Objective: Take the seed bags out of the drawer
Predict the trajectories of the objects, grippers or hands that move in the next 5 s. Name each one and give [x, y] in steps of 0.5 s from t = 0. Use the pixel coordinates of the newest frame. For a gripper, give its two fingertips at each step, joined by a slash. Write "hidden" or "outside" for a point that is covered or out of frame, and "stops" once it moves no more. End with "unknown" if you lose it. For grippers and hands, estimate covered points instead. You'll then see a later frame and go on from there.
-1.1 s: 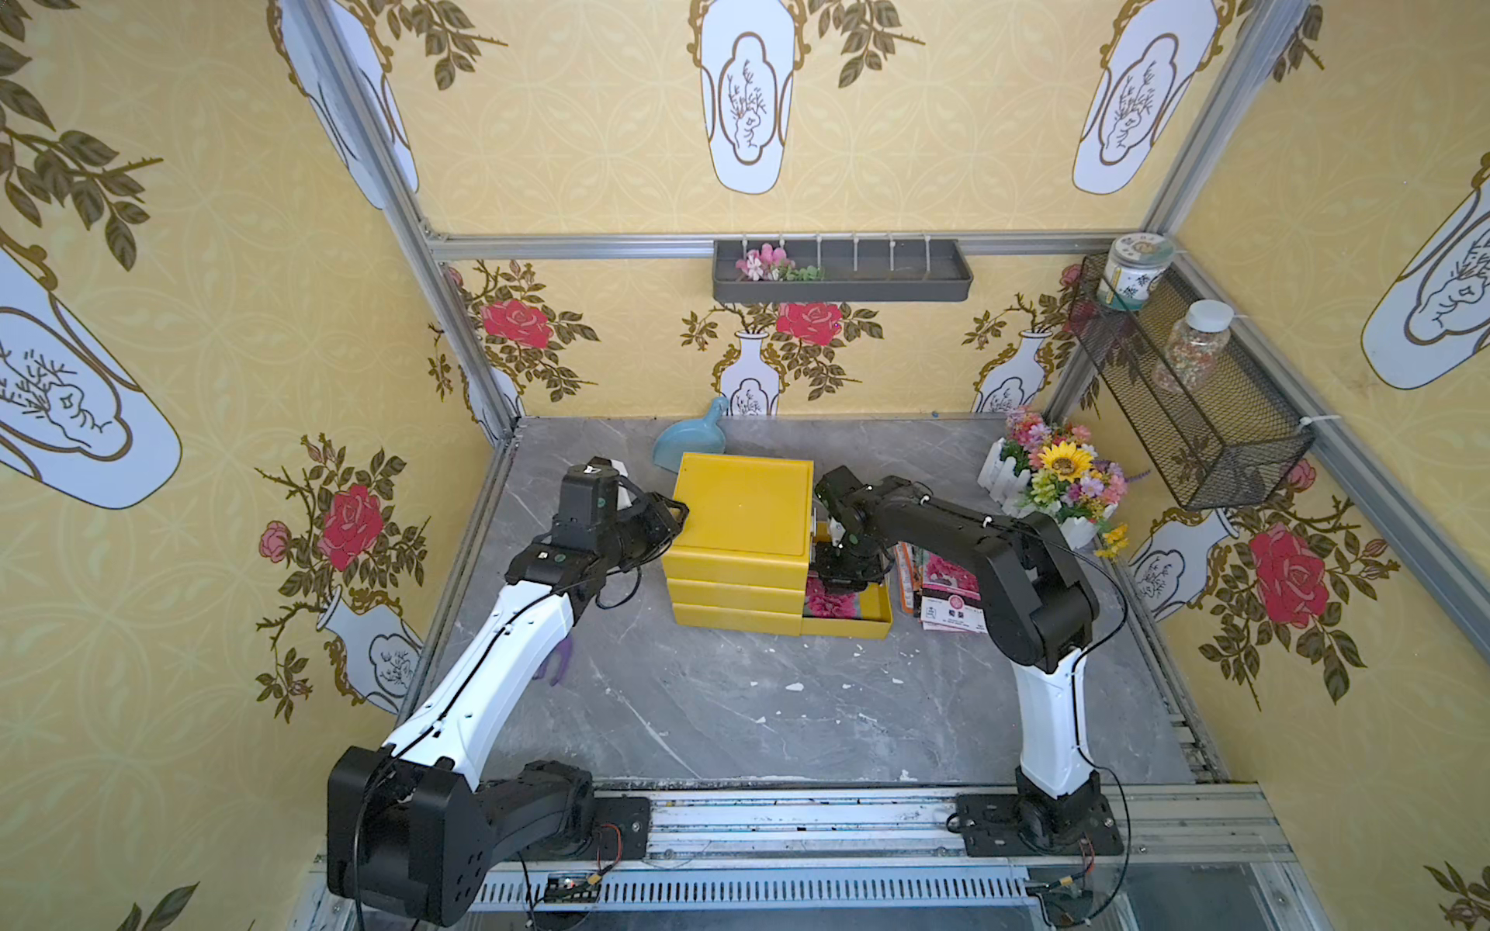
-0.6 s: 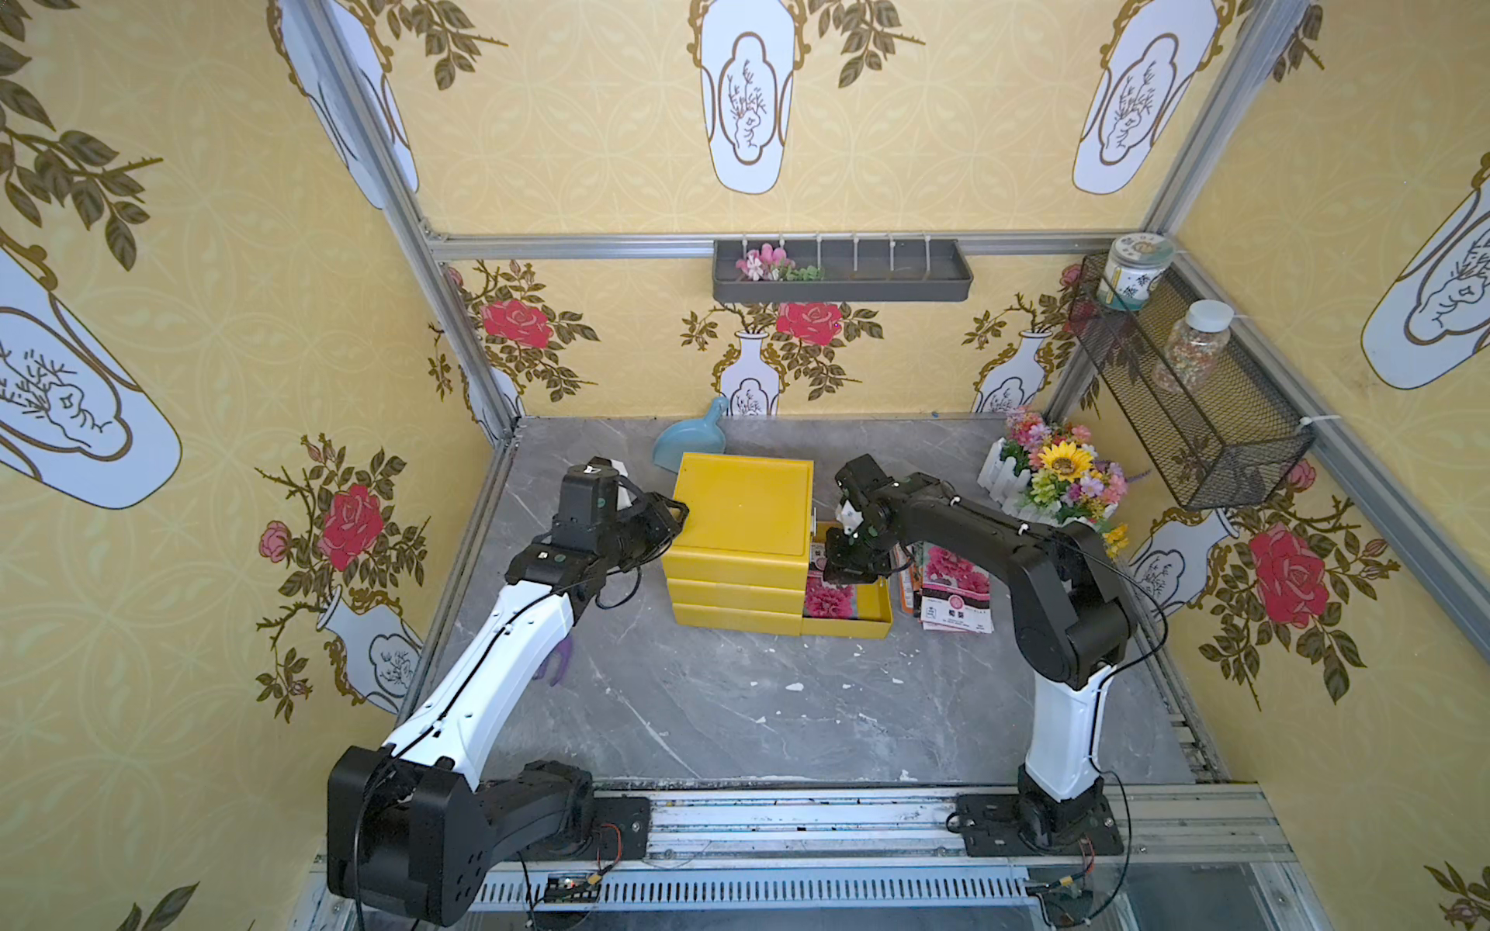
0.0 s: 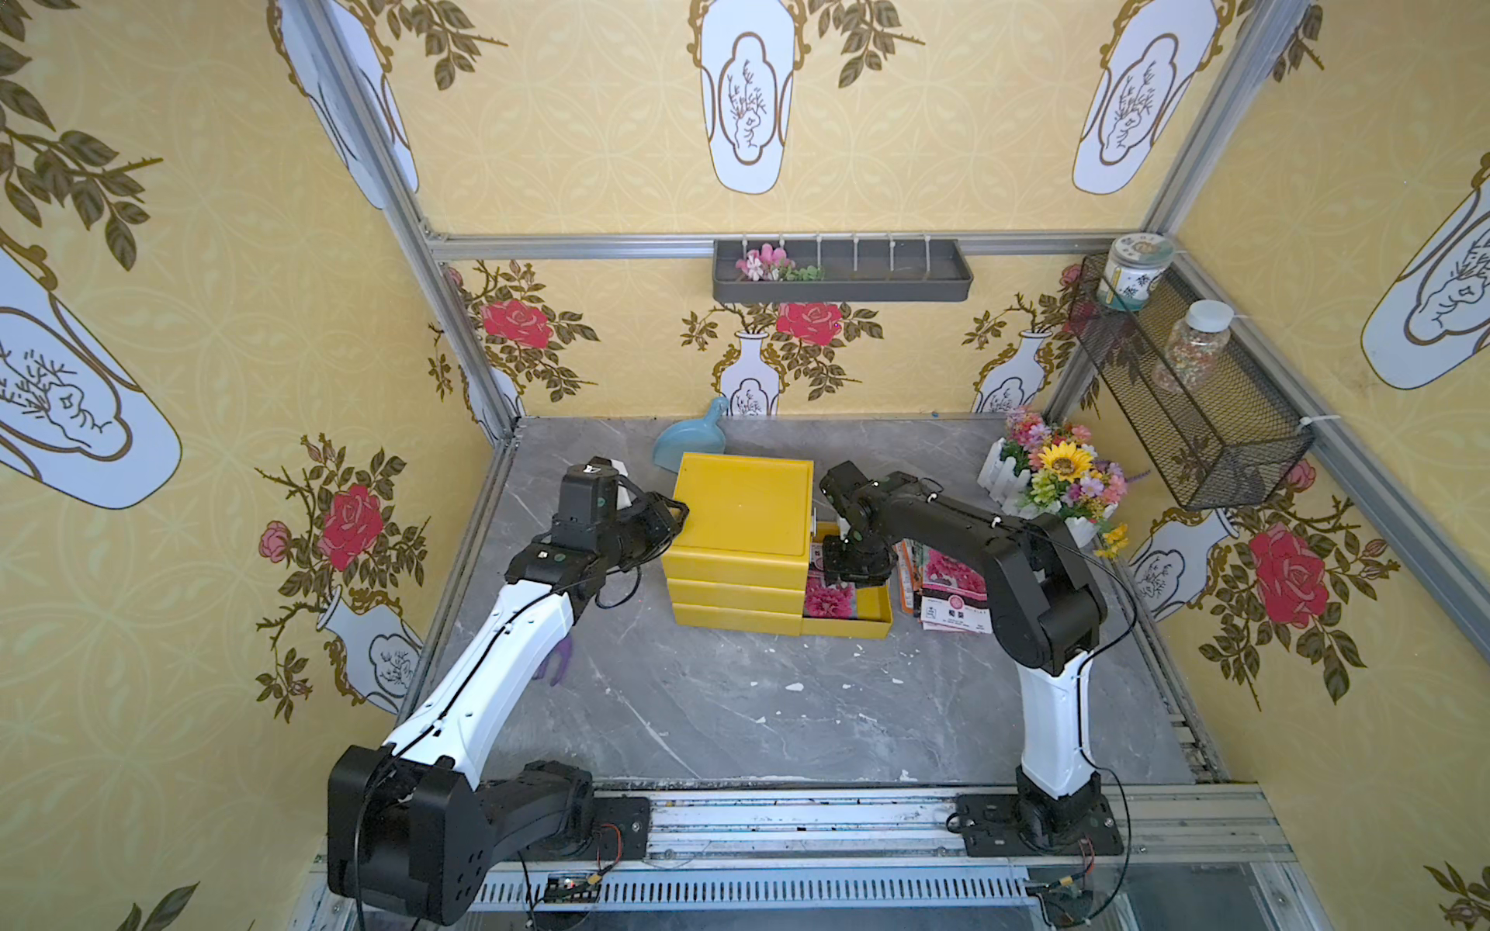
pink flower seed bag: [831, 580] [831, 580] [827, 578] [823, 576] [822, 573] [852, 567] [896, 554] [943, 550] [953, 573] [955, 585] [957, 587]
robot's right gripper: [827, 583]/[856, 585] [828, 584]/[858, 586] [831, 583]/[851, 586] [832, 580]/[834, 581] [838, 566]/[840, 567] [869, 552]/[871, 552] [922, 538]/[924, 539] [973, 529]/[975, 529] [986, 559]/[989, 560] [978, 559]/[999, 567] [910, 569]/[934, 577]

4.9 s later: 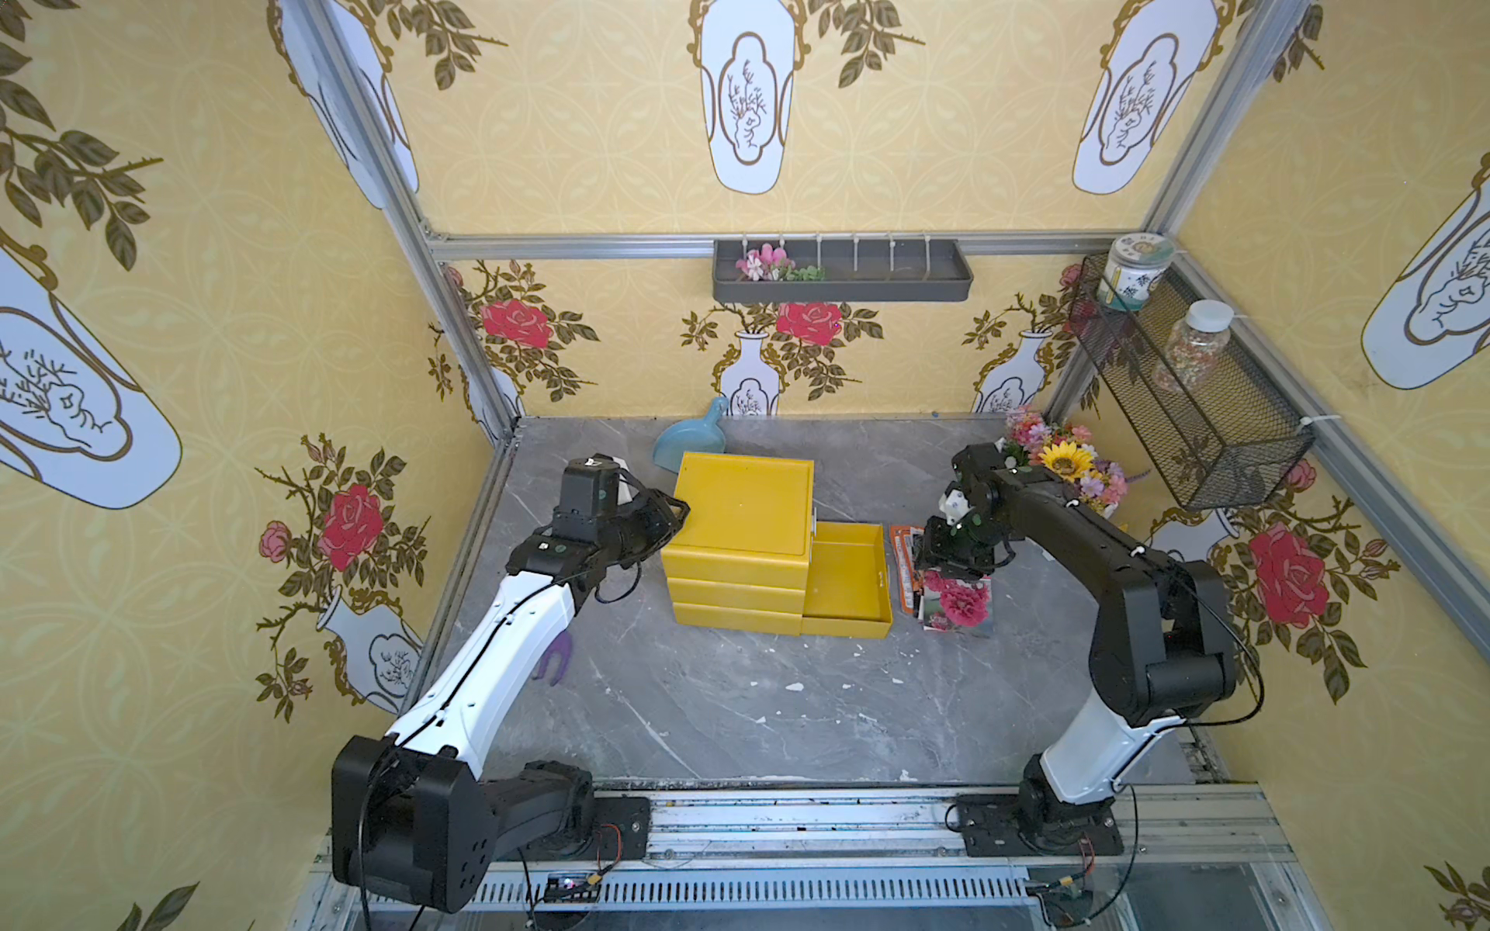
yellow drawer: [831, 580] [827, 580] [794, 580] [759, 578] [742, 576] stops
robot's left gripper: [670, 524]/[687, 508] [670, 524]/[688, 509] [670, 524]/[688, 508] [670, 524]/[687, 509] [668, 523]/[685, 507] [648, 502]/[671, 483] [571, 476]/[624, 439] [519, 526]/[576, 493] [525, 613]/[580, 579] [517, 608]/[567, 570] [500, 603]/[553, 567]
robot's right gripper: [917, 566]/[942, 575] [885, 578]/[909, 586] [853, 577]/[876, 584] [812, 572]/[832, 584] [802, 570]/[822, 585] [855, 535]/[891, 548] [915, 466]/[974, 471] [939, 458]/[1001, 459] [959, 556]/[1020, 556] [956, 576]/[1013, 579] [955, 568]/[1010, 571]

